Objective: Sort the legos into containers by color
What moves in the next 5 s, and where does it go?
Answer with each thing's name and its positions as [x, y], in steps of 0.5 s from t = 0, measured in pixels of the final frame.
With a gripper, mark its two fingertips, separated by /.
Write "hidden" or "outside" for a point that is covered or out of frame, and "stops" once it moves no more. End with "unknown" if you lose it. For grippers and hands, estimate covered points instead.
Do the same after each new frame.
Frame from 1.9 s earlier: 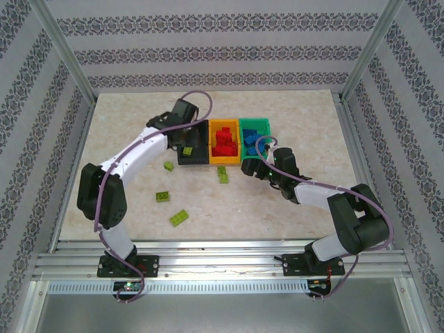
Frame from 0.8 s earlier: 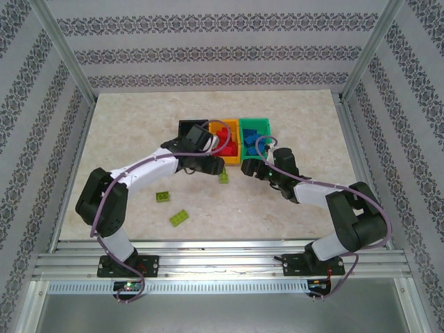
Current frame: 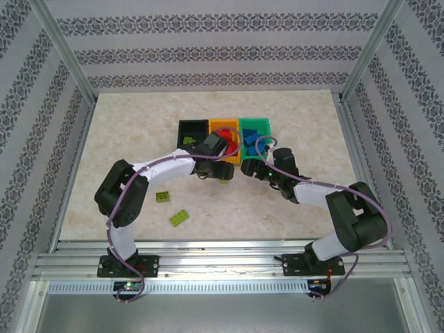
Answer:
robot's left gripper: [213, 172]/[228, 174] [213, 170]/[229, 172] [216, 174]/[224, 175] [208, 165]/[216, 166] [190, 147]/[197, 148] [191, 128]/[206, 130] [195, 159]/[209, 162] [206, 176]/[220, 181] [213, 178]/[227, 183] [211, 179]/[224, 184] [216, 179]/[222, 182]

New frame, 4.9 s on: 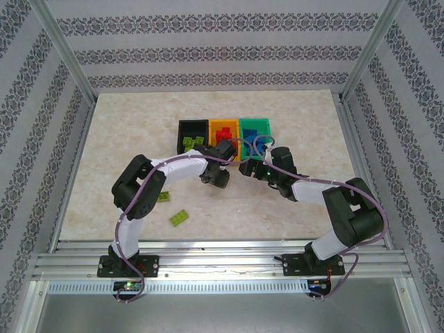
small lime green lego brick: hidden hidden [237, 178] [236, 180] hidden hidden [194, 154] stops
robot's left gripper: [214, 180]/[222, 183] [216, 180]/[217, 180] [217, 174]/[232, 179] [232, 174]/[243, 178] [220, 175]/[226, 177] [187, 135]/[195, 136] [176, 144]/[195, 145] [151, 173]/[173, 172] [159, 175]/[178, 175] [166, 164]/[177, 166] [168, 157]/[177, 158]

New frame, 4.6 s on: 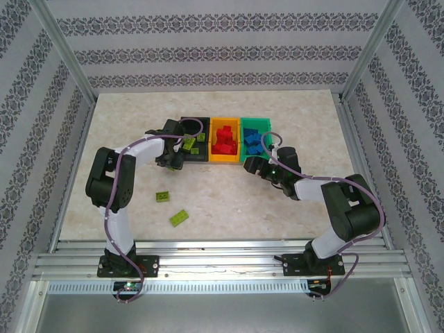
small lime green lego brick: [170, 166] hidden hidden hidden hidden [194, 148] stops
lime green lego brick: [162, 196] [162, 196] [162, 196] [162, 196] [162, 196] [162, 196] hidden hidden hidden hidden [201, 142]
robot's left gripper: [167, 164]/[177, 166] [169, 151]/[178, 152] [162, 162]/[179, 164] [168, 167]/[174, 168] [177, 139]/[184, 139] [169, 154]/[186, 152] [149, 197]/[170, 195] [158, 200]/[168, 198] [170, 163]/[180, 162] [181, 135]/[198, 134] [172, 178]/[190, 180]

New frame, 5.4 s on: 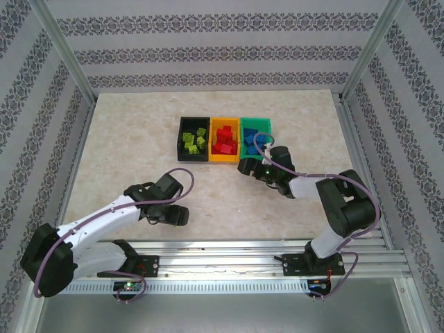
long lime green lego brick: hidden hidden hidden hidden [198, 130] [199, 140] stops
robot's left gripper: [166, 216]/[183, 219] [170, 219]/[183, 222] [182, 212]/[188, 213] [194, 162]/[200, 162] [194, 130]/[202, 129] [178, 138]/[198, 137] [150, 158]/[174, 158] [124, 169]/[149, 164] [122, 168]/[146, 163] [130, 151]/[154, 151] [133, 158]/[156, 159]
robot's right gripper: [239, 164]/[252, 168] [239, 164]/[252, 168] [239, 164]/[252, 168] [239, 164]/[252, 168] [239, 165]/[252, 169] [240, 164]/[253, 168] [248, 158]/[263, 160] [288, 148]/[312, 153] [292, 158]/[317, 158] [285, 153]/[310, 151] [285, 153]/[309, 152]

